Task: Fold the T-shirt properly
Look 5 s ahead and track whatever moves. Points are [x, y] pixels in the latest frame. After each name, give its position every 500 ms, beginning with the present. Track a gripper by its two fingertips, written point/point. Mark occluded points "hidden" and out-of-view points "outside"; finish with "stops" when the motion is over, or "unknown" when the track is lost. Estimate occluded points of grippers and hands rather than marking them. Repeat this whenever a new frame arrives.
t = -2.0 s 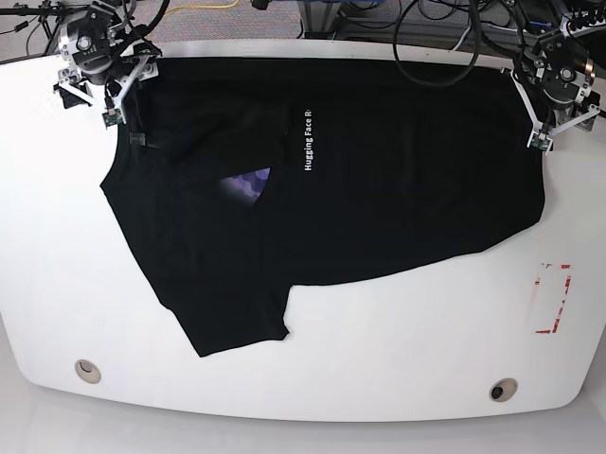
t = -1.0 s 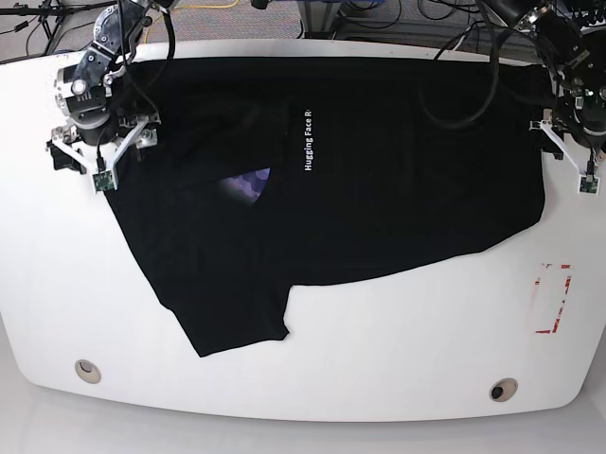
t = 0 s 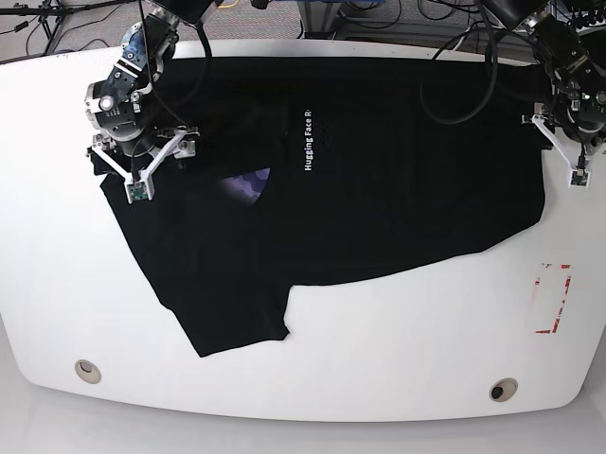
black T-shirt: [308, 177] [308, 177] [307, 177] [306, 179] [305, 183] [303, 190] [301, 193] [300, 193] [304, 191] [300, 190] [293, 189]
robot's left gripper: [581, 157]/[550, 153] [575, 157]/[544, 154] [574, 155]/[543, 151] [574, 155]/[543, 151] [575, 160]/[544, 156] [575, 163]/[545, 160] [559, 170]/[528, 164] [502, 142]/[470, 131] [501, 104]/[470, 93] [519, 107]/[488, 95] [538, 134]/[508, 121]
robot's right gripper: [180, 169]/[130, 174] [194, 157]/[147, 164] [199, 156]/[173, 161] [187, 163]/[185, 164] [171, 190]/[169, 190] [166, 215]/[164, 215] [168, 225]/[132, 232] [141, 183]/[98, 189] [125, 140]/[89, 143] [136, 138]/[103, 140] [92, 136]/[60, 139]

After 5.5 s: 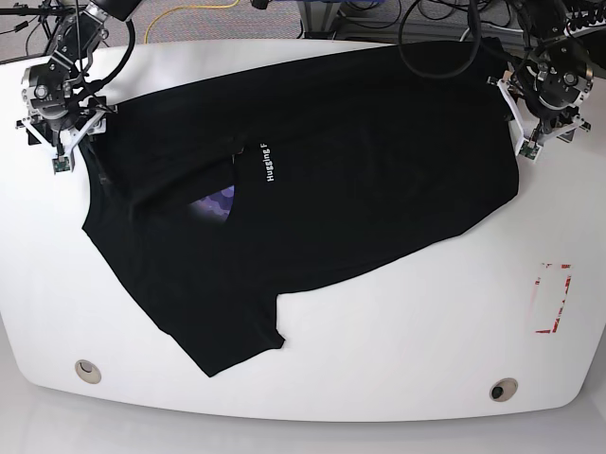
black T-shirt: [287, 188] [283, 187] [274, 185] [273, 185] [273, 186] [270, 186] [262, 181] [262, 174] [264, 175] stops
robot's left gripper: [537, 142]/[508, 129] [530, 144]/[501, 129] [539, 153]/[510, 139] [537, 165]/[507, 151] [532, 154]/[500, 142] [523, 134]/[492, 124] [517, 130]/[486, 119] [505, 124]/[474, 111] [499, 109]/[468, 98] [490, 102]/[472, 95] [492, 118]/[483, 114]
robot's right gripper: [91, 142]/[58, 145] [76, 152]/[44, 155] [61, 157]/[29, 161] [71, 151]/[38, 155] [93, 146]/[60, 147] [84, 147]/[55, 144] [75, 135]/[72, 134] [87, 114]/[84, 113] [90, 115]/[87, 114] stops

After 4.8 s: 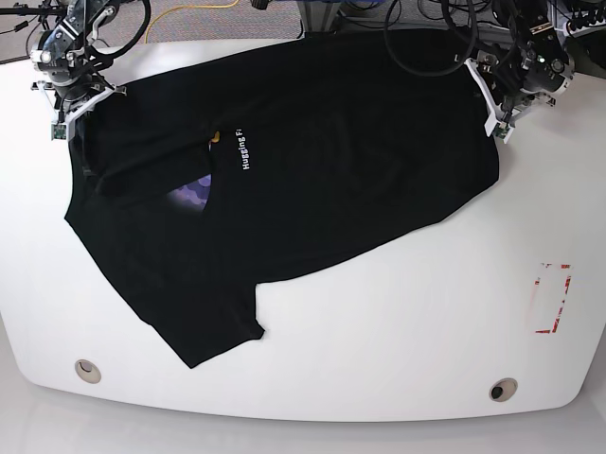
black T-shirt: [265, 176] [272, 177] [278, 178] [283, 178] [284, 176] stops
robot's left gripper: [490, 106]/[474, 100] [510, 142]/[502, 139] [524, 162]/[510, 154] [527, 162]/[512, 153] [543, 171]/[516, 155] [552, 208]/[522, 189] [557, 227]/[527, 208] [553, 235]/[522, 217] [558, 229]/[526, 214] [560, 237]/[527, 222] [582, 224]/[550, 215]
robot's right gripper: [91, 116]/[88, 116] [95, 117]/[92, 117] [114, 103]/[110, 103] [122, 75]/[119, 75] [140, 76]/[90, 72] [128, 97]/[76, 94] [117, 139]/[64, 137] [113, 222]/[65, 216] [124, 262]/[82, 256] [139, 262]/[100, 253] [152, 267]/[117, 259]

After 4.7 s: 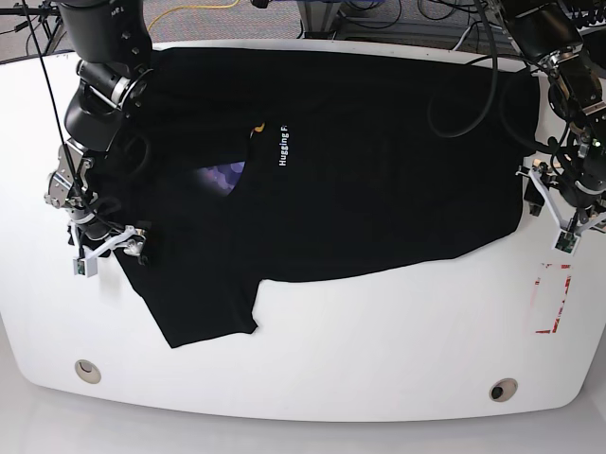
black T-shirt: [286, 171] [286, 171] [290, 172] [290, 172] [290, 172] [291, 171] [294, 170] [300, 171] [304, 168] [305, 162] [308, 149]
robot's left gripper: [571, 234]/[538, 221] [593, 219]/[562, 215] [574, 210]/[546, 212] [552, 220]/[518, 225] [519, 239]/[488, 245] [474, 246]/[462, 248] [476, 250]/[473, 250] [486, 275]/[483, 274] [486, 262]/[482, 261] [495, 265]/[492, 264] [502, 243]/[499, 241]
robot's right gripper: [149, 265]/[111, 256] [149, 263]/[130, 259] [157, 261]/[155, 261] [157, 261]/[155, 261] [157, 260]/[155, 260] [157, 260]/[155, 260] [152, 258]/[150, 258] [145, 267]/[143, 267] [141, 259]/[139, 259] [121, 248]/[119, 248] [118, 210]/[116, 211]

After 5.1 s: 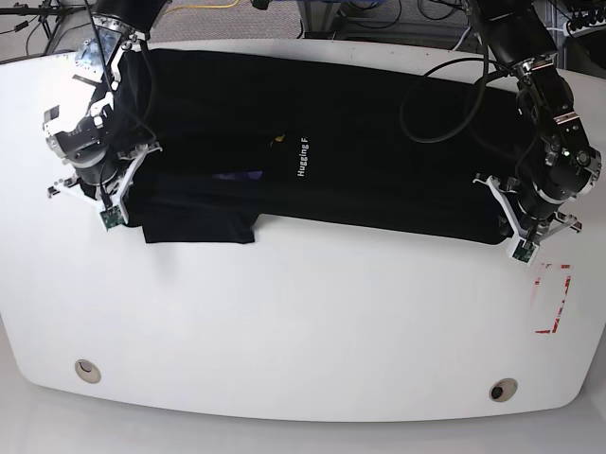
black T-shirt: [309, 146] [314, 136] [315, 123] [318, 115] stops
robot's left gripper: [507, 241]/[503, 239] [517, 226]/[514, 225] [521, 192]/[512, 187] [535, 185]/[504, 168] [544, 203]/[510, 188] [554, 168]/[522, 156] [548, 137]/[525, 129] [548, 137]/[525, 129] [548, 137]/[525, 129] [548, 137]/[525, 130] [539, 138]/[516, 129]
robot's right gripper: [121, 199]/[119, 200] [121, 162]/[119, 163] [123, 139]/[121, 139] [140, 118]/[109, 126] [140, 132]/[101, 142] [141, 148]/[101, 154] [156, 184]/[118, 188] [179, 193]/[144, 195] [186, 198]/[151, 199] [173, 202]/[171, 202] [151, 204]/[150, 205]

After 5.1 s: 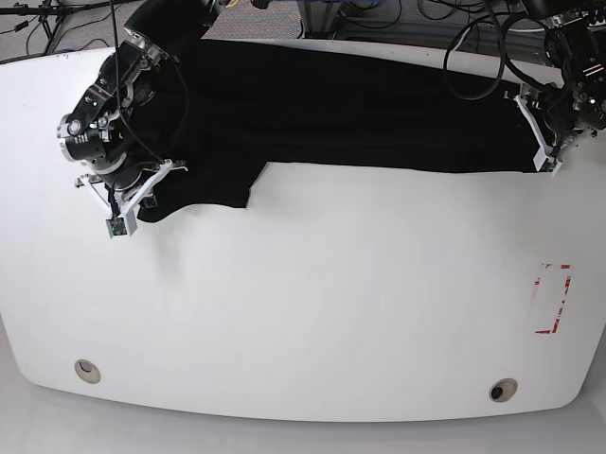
black T-shirt: [316, 115] [314, 112] [314, 111] [314, 110] [314, 110] [314, 110] [314, 112] [310, 141] [298, 164] stops
robot's left gripper: [536, 139]/[513, 129] [523, 141]/[501, 131] [523, 141]/[501, 131] [523, 141]/[501, 131] [524, 141]/[501, 131] [512, 152]/[488, 141] [518, 139]/[495, 130] [508, 154]/[485, 145] [506, 169]/[480, 159] [554, 199]/[520, 195] [536, 168]/[507, 169]
robot's right gripper: [153, 203]/[151, 203] [233, 165]/[232, 166] [260, 117]/[259, 118] [247, 93]/[245, 95] [249, 89]/[231, 103] [208, 118]/[189, 130] [198, 121]/[188, 126] [190, 164]/[181, 168] [171, 184]/[163, 188] stops

